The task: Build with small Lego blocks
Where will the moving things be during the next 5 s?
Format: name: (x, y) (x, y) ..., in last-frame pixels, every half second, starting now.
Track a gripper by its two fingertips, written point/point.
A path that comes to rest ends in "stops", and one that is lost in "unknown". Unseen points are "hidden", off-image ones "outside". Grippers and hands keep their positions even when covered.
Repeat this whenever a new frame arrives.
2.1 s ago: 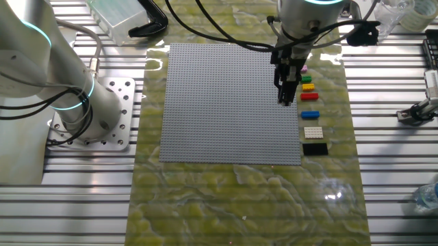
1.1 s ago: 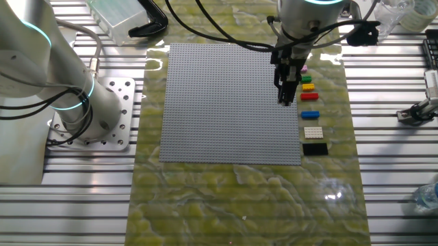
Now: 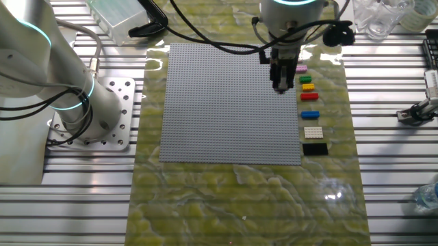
gripper: (279, 79)/(279, 92) (280, 86)/(280, 86) (280, 86)/(280, 86) (280, 86)/(280, 86) (282, 85)/(282, 85) (283, 84)/(283, 84) (282, 84)/(282, 84) (283, 84)/(283, 84) (283, 84)/(283, 84) (283, 83)/(283, 83) (285, 80)/(285, 80)

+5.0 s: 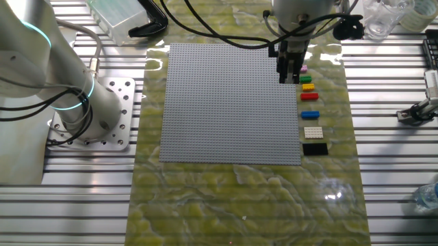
gripper: (285, 80)/(285, 80) (291, 81)/(291, 81) (298, 70)/(298, 70) (298, 53)/(298, 53) (300, 52)/(300, 52) (308, 48)/(308, 48) (312, 51)/(312, 51) (314, 55)/(314, 55) stops

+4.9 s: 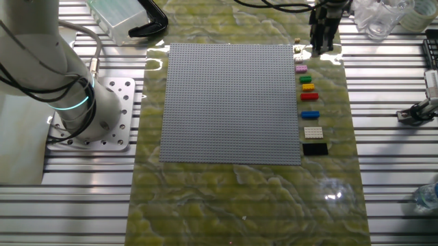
gripper: (314, 55)/(314, 55) (316, 58)/(316, 58) (309, 55)/(309, 55) (308, 56)/(308, 59) (307, 57)/(307, 63) (307, 62)/(307, 62) (311, 67)/(312, 68) (309, 69)/(309, 74) (309, 72)/(309, 77) stops

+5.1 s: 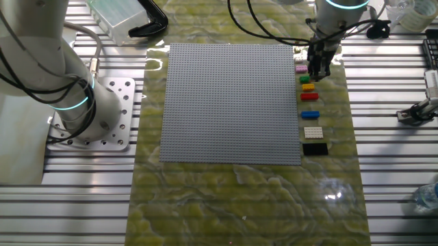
gripper: (311, 73)/(312, 79) (313, 71)/(313, 77) (314, 76)/(314, 82) (318, 86)/(319, 92) (313, 103)/(315, 109) (310, 122)/(312, 129) (311, 133)/(313, 140) (318, 133)/(319, 140) (318, 135)/(318, 142) stops

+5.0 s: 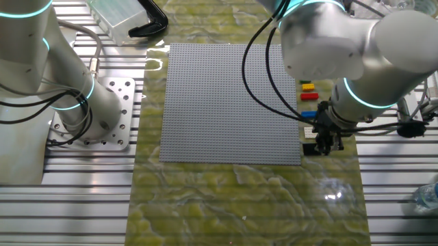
gripper: (315, 134)/(317, 145) (314, 137)/(316, 151) (314, 139)/(316, 153) (315, 141)/(317, 154) stops

